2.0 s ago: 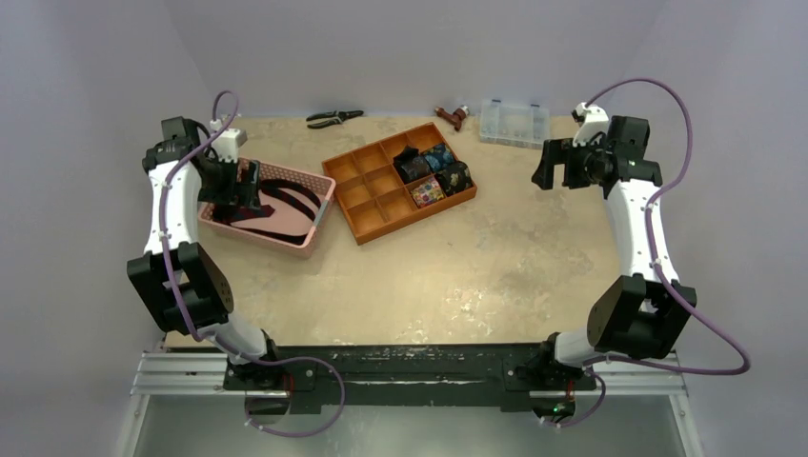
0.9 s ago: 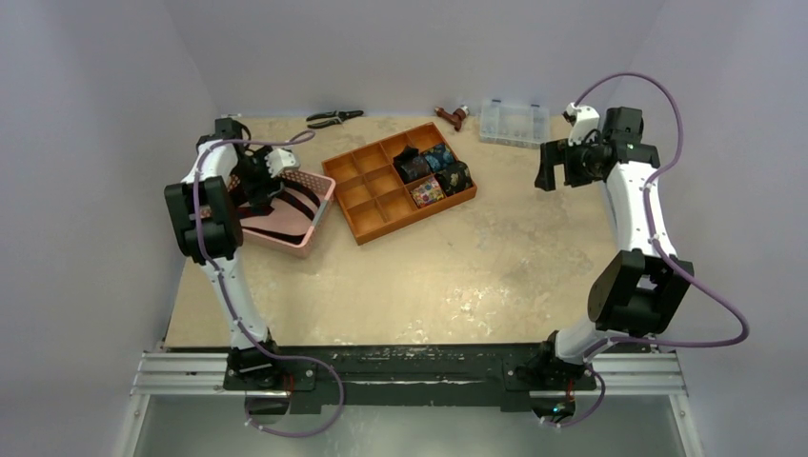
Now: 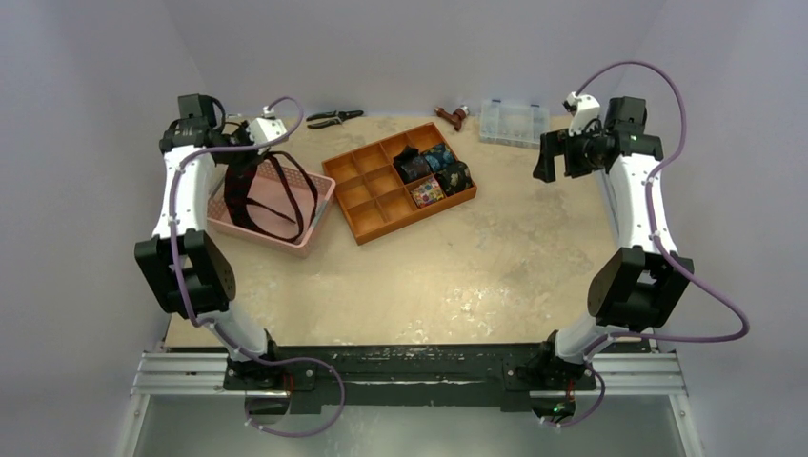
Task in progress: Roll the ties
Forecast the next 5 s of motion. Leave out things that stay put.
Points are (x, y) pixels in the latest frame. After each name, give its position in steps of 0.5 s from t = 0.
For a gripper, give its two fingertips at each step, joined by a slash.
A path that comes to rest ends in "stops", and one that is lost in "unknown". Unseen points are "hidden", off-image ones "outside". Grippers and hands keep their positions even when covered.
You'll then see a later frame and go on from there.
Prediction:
red and navy striped tie: (265, 196) (270, 181) (337, 140) (372, 157) (376, 161) (365, 154) (466, 137) (505, 229) stops
orange compartment tray: (399, 182) (399, 182) (399, 182) (399, 182) (399, 182) (399, 182) (399, 182) (399, 182) (399, 182) (397, 156) (395, 152)
robot's left gripper: (263, 161)/(263, 161) (268, 134)/(268, 134) (328, 88)/(328, 88) (373, 108)/(373, 108) (376, 101)/(376, 101) (381, 95)/(381, 95) (374, 95)/(396, 114) (353, 161)/(378, 182) (376, 226)/(386, 249) (362, 196)/(380, 208) (351, 189)/(371, 201)
robot's right gripper: (534, 173)/(564, 166) (484, 167)/(509, 151) (403, 137)/(423, 105) (364, 165)/(377, 134) (371, 189)/(374, 166) (363, 168)/(363, 168) (469, 126)/(469, 126) (520, 180)/(528, 177) (485, 216)/(510, 198) (509, 224)/(533, 213) (495, 201)/(506, 195)

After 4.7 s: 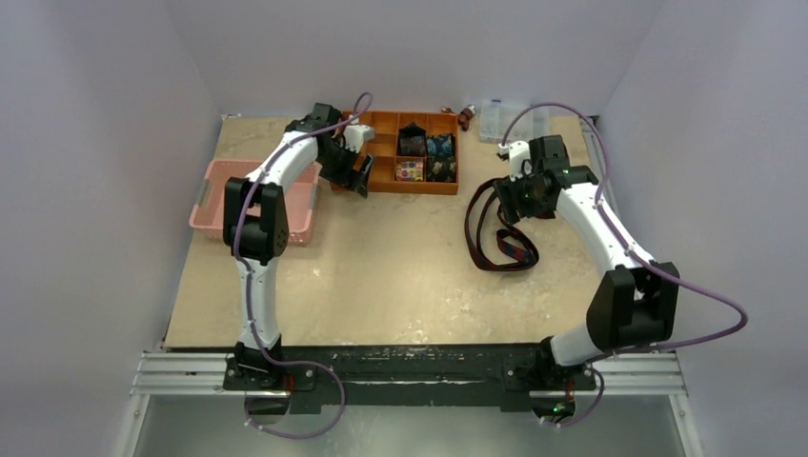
red and navy striped tie: (504, 231) (504, 231) (504, 230) (503, 226) (482, 234) (451, 258) (451, 258) (448, 268) (447, 288) (457, 292) (457, 292)
robot's left gripper: (347, 187)/(368, 196) (346, 186)/(367, 201) (338, 189)/(361, 204) (329, 187)/(354, 202) (289, 176)/(322, 186) (288, 192)/(317, 204) (358, 250)/(359, 276) (342, 261)/(343, 271) (324, 271)/(325, 284) (336, 250)/(341, 273) (330, 251)/(337, 272)
robot's right gripper: (506, 218)/(524, 209) (489, 192)/(500, 186) (498, 190)/(507, 186) (497, 183)/(497, 183) (426, 176)/(426, 176) (417, 208)/(425, 190) (465, 214)/(472, 202) (507, 231)/(514, 222) (533, 290)/(543, 273) (512, 256)/(527, 240) (502, 259)/(515, 252)

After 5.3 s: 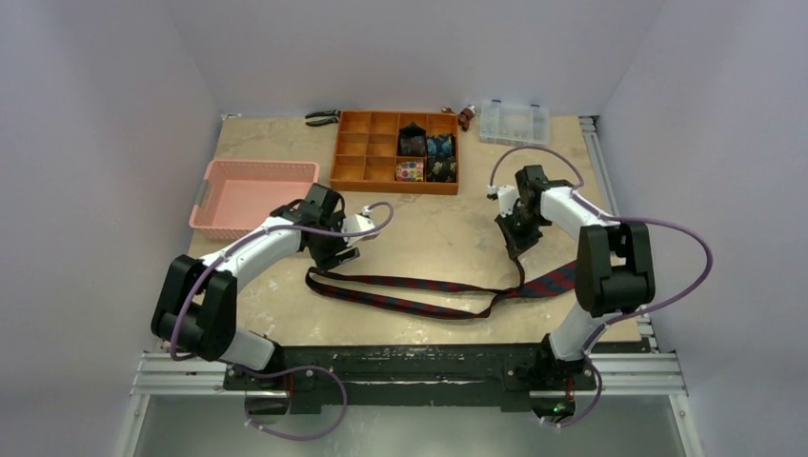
red and navy striped tie: (457, 292) (460, 292) (459, 294) (458, 299) (457, 303) (455, 294) (460, 259) (460, 275) stops
robot's left gripper: (326, 246)/(334, 267) (324, 242)/(332, 263) (326, 242)/(331, 263) (323, 268)/(323, 292) (317, 295)/(314, 318) (320, 295)/(320, 295) (321, 271)/(321, 271) (320, 260)/(323, 278) (309, 203)/(331, 233) (324, 249)/(331, 282) (330, 266)/(329, 299)
robot's right gripper: (511, 257)/(511, 257) (545, 289)/(560, 282) (538, 255)/(554, 249) (540, 290)/(554, 283) (549, 291)/(555, 288) (552, 285)/(552, 285) (567, 259)/(567, 259) (565, 248)/(576, 242) (555, 219)/(585, 200) (521, 272)/(533, 242) (539, 288)/(541, 266)

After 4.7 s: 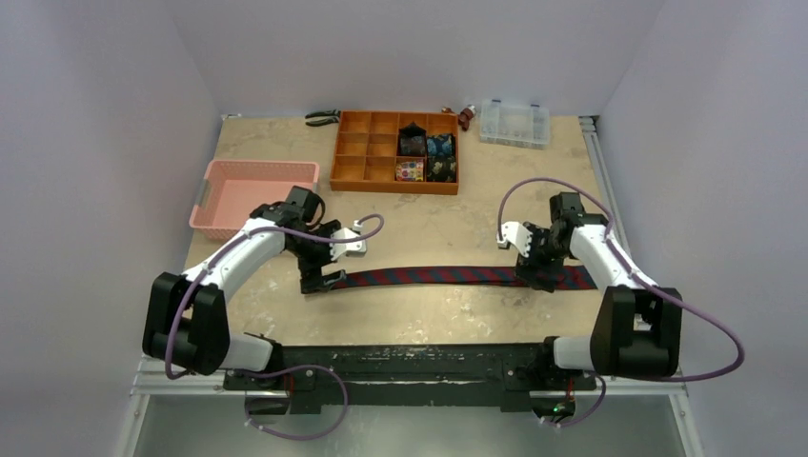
red and navy striped tie: (460, 275) (465, 275) (490, 272) (500, 270) (500, 270) (505, 271) (511, 275) (514, 276) (517, 279) stops
robot's left gripper: (326, 259)/(329, 292) (332, 266)/(330, 297) (337, 259)/(336, 289) (344, 254)/(342, 285) (345, 254)/(343, 285) (369, 263)/(364, 294) (388, 276)/(383, 291) (397, 273)/(396, 276) (399, 274)/(396, 286) (385, 232)/(392, 263) (379, 248)/(389, 275)
robot's right gripper: (532, 287)/(538, 257) (549, 285)/(550, 270) (582, 282)/(583, 266) (598, 283)/(598, 260) (548, 277)/(546, 253) (543, 279)/(542, 268) (556, 286)/(555, 278) (573, 286)/(573, 279) (582, 287)/(580, 273) (572, 279)/(572, 246) (526, 300)/(523, 270)

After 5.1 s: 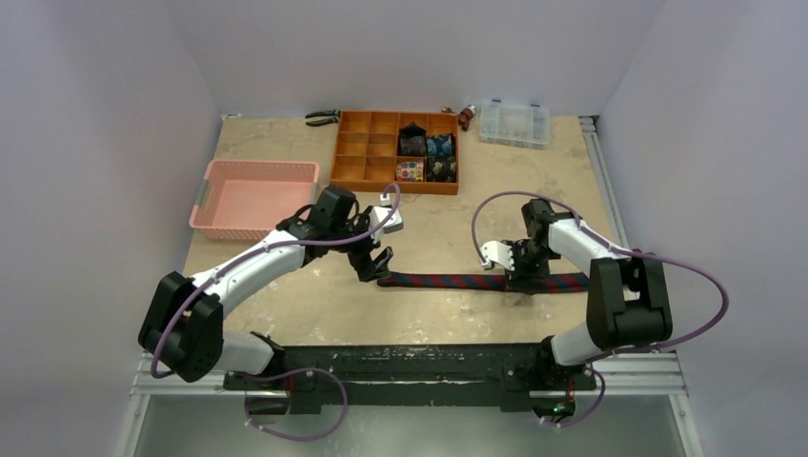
robot's left gripper: (380, 249)/(390, 274) (380, 245)/(392, 260) (361, 259)/(377, 261) (363, 277)/(374, 276) (371, 283)/(381, 282) (377, 285)/(386, 283) (393, 280)/(393, 280) (410, 275)/(410, 275) (410, 270)/(410, 270) (420, 271)/(425, 270) (422, 274)/(422, 274)
robot's right gripper: (527, 294)/(525, 270) (528, 286)/(525, 258) (485, 190)/(510, 164) (444, 246)/(449, 245) (427, 271)/(427, 271) (411, 279)/(411, 279) (412, 284)/(412, 284) (411, 281)/(411, 281) (422, 271)/(425, 270) (433, 263)/(443, 262) (429, 271)/(434, 271)

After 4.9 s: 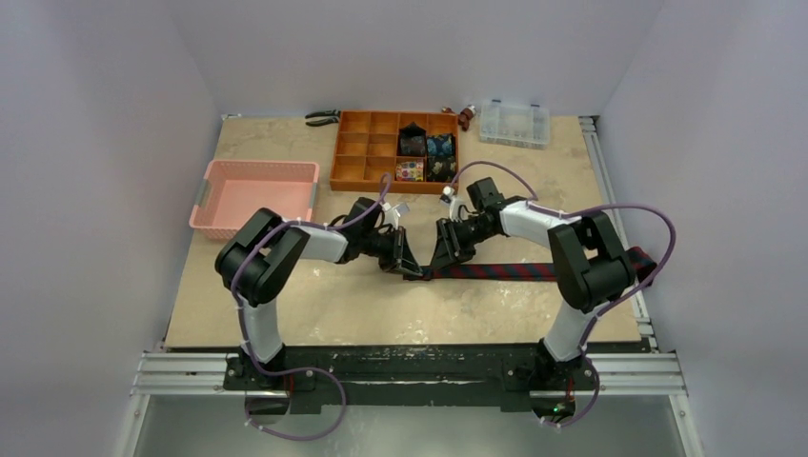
robot's left gripper: (422, 274)/(422, 274) (422, 273)/(422, 273) (411, 259)/(418, 262) (382, 252)/(391, 253) (379, 270)/(384, 268) (408, 267)/(410, 265) (413, 270)/(414, 269) (413, 269)/(414, 269) (410, 268)/(416, 265) (396, 251)/(405, 260) (415, 254)/(421, 278)
robot's right gripper: (430, 269)/(436, 269) (429, 272)/(431, 272) (432, 273)/(432, 273) (431, 268)/(431, 268) (424, 266)/(425, 266) (422, 266)/(427, 266) (424, 268)/(427, 268) (421, 269)/(425, 270) (425, 271)/(425, 271) (435, 271)/(435, 271) (450, 273)/(450, 273)

